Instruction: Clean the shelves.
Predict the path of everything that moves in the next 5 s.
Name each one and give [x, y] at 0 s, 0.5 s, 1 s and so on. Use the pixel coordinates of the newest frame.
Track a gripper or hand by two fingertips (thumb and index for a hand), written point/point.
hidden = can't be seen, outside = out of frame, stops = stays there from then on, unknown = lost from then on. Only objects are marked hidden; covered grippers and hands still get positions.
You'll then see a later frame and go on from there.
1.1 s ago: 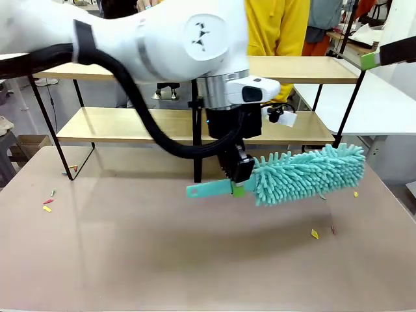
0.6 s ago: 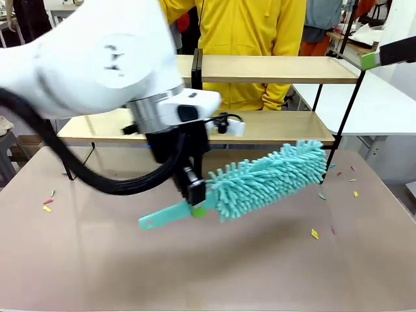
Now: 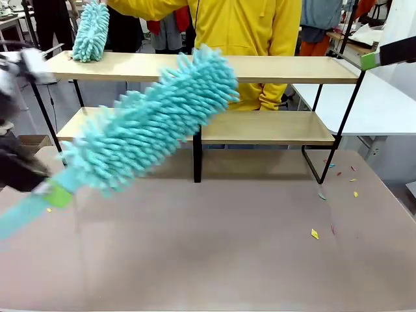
turquoise microfiber duster: [127, 140] hidden hidden hidden hidden hidden hidden hidden hidden [46, 226] [54, 266]
turquoise microfiber duster: [92, 29] [80, 19] [65, 6] [62, 42] [149, 131] hidden hidden hidden hidden [207, 146] [207, 146]
human hand: [99, 1]/[96, 3] [93, 0]/[91, 3] [87, 0]/[87, 4] [94, 36]/[96, 45] outside outside outside outside outside outside outside
robot's left gripper: [71, 203]/[72, 201] [55, 226]/[58, 222] outside outside outside outside outside outside outside outside outside
robot's right gripper: [396, 60]/[363, 63] [396, 60]/[363, 63] [396, 60]/[363, 63] [396, 60]/[363, 63] [396, 60]/[363, 63] [396, 60]/[363, 63] [396, 60]/[363, 63] [396, 60]/[363, 63] [345, 107]/[325, 98] [339, 151]/[341, 118] [335, 166]/[335, 132]

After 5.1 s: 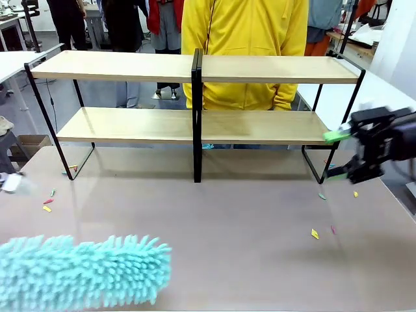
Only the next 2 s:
turquoise microfiber duster: [55, 274] [70, 247] [85, 219] [91, 235] [91, 242]
robot's left gripper: outside [41, 228]/[43, 228] [16, 225]/[19, 225] [22, 210]/[25, 204] [10, 178]/[9, 177]

